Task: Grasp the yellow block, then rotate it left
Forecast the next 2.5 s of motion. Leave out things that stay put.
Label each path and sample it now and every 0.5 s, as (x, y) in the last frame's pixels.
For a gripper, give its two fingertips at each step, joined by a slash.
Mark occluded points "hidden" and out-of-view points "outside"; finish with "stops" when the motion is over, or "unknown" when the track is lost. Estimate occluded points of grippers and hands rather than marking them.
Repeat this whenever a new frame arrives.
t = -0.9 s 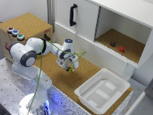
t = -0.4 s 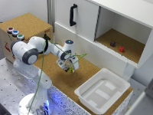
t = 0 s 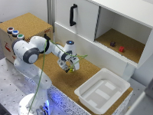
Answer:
yellow block: (71, 70) (70, 68) (65, 66) stops
gripper: (74, 68)/(72, 65) (72, 64)/(70, 63) (67, 62)/(64, 62) (66, 62)/(64, 64) stops

